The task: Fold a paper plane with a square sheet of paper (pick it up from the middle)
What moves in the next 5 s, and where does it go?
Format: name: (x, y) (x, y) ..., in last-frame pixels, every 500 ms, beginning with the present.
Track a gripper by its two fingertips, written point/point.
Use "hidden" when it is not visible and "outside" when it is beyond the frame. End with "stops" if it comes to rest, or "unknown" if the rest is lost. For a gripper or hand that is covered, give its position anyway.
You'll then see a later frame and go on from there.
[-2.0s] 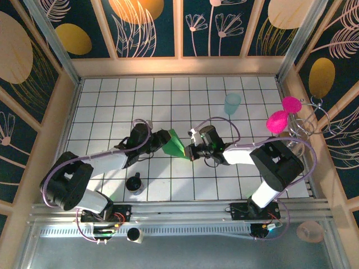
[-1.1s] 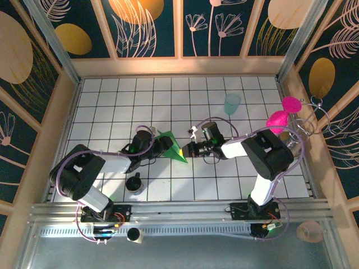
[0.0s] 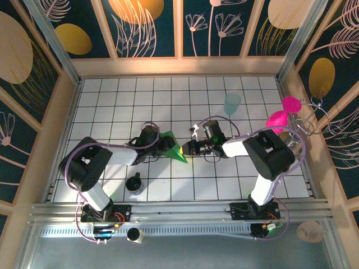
green folded paper: (171, 146) (172, 145) (174, 145) (177, 146) (181, 146) stops
robot's left gripper: (168, 147)/(174, 143) (168, 147)/(173, 143) (168, 147)/(173, 143) (167, 147)/(174, 142) (165, 138)/(174, 133) (171, 144)/(177, 140) (173, 148)/(178, 143) (174, 148)/(180, 144) (175, 147)/(183, 142) (173, 147)/(182, 143) (172, 145)/(180, 140)

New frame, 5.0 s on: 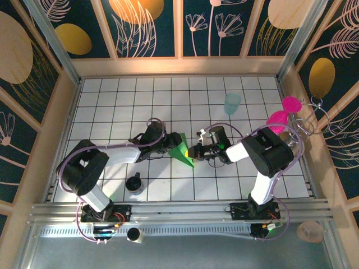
robot's left gripper: (172, 144)/(180, 140) (173, 148)/(181, 143) (175, 150)/(182, 145) (175, 149)/(182, 144) (175, 146)/(183, 141) (174, 146)/(182, 142) (174, 146)/(183, 142) (174, 145)/(183, 141) (174, 145)/(183, 141) (174, 145)/(183, 141) (175, 135)/(185, 130)

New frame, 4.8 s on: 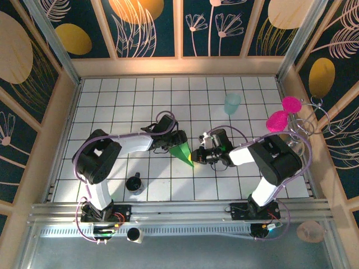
robot's left gripper: (174, 143)/(184, 139) (179, 138)/(185, 135) (185, 145)/(188, 144) stops

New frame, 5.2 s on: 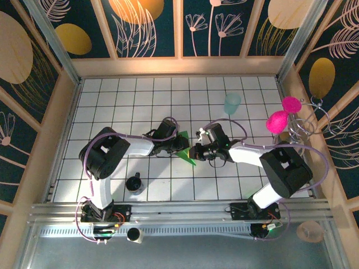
robot's left gripper: (185, 147)/(188, 145) (185, 147)/(188, 145) (185, 147)/(188, 146) (185, 147)/(188, 146) (185, 147)/(188, 146) (185, 146)/(187, 145) (183, 146)/(185, 145) (186, 149)/(188, 149) (186, 149)/(188, 148) (179, 139)/(181, 138) (177, 136)/(179, 135)
robot's right gripper: (188, 155)/(188, 155) (190, 160)/(190, 160) (190, 161)/(190, 162) (197, 169)/(197, 169) (190, 154)/(190, 154) (190, 158)/(191, 158) (189, 157)/(189, 157) (189, 157)/(189, 157) (191, 157)/(191, 157) stops

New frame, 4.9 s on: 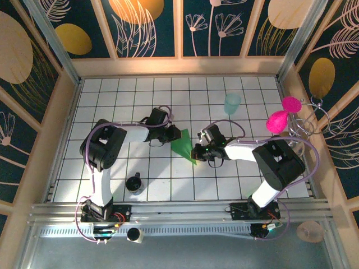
green folded paper: (183, 145) (183, 145) (184, 145) (184, 145) (184, 144) (182, 132) (180, 118) (181, 119) (180, 118) (174, 117) (170, 116)
robot's left gripper: (178, 137)/(180, 136) (160, 120)/(162, 119) (163, 124)/(167, 121) (170, 140)/(174, 137) (171, 139)/(176, 135) (174, 129)/(178, 125) (180, 125)/(183, 123) (185, 123)/(185, 123) (184, 125)/(184, 125) (170, 115)/(172, 115) (158, 119)/(159, 120)
robot's right gripper: (192, 157)/(193, 157) (194, 156)/(194, 157) (195, 137)/(200, 138) (192, 137)/(196, 138) (189, 138)/(189, 138) (190, 118)/(190, 118) (189, 113)/(189, 113) (189, 113)/(189, 113) (197, 110)/(198, 113) (215, 108)/(220, 111) (221, 111)/(228, 114)

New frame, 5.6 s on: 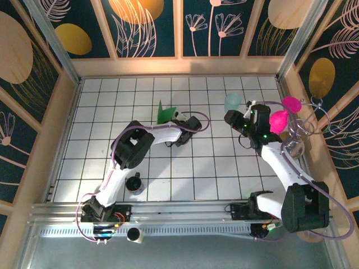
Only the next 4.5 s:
green folded paper: (165, 115) hidden hidden (168, 128) (165, 127) (171, 125) (176, 129) (181, 133) (185, 136) (185, 136)
robot's left gripper: (163, 126)/(165, 128) (171, 129)/(178, 131) (178, 126)/(190, 126) (162, 126)/(173, 124) (159, 128)/(170, 126) (164, 128)/(173, 125) (175, 139)/(181, 134) stops
robot's right gripper: (226, 114)/(233, 118) (227, 114)/(234, 118) (221, 110)/(228, 116) (211, 114)/(219, 119) (209, 115)/(216, 120) (207, 116)/(214, 122) (198, 134)/(204, 140) (189, 141)/(193, 147) (187, 142)/(191, 148) (187, 140)/(189, 144)

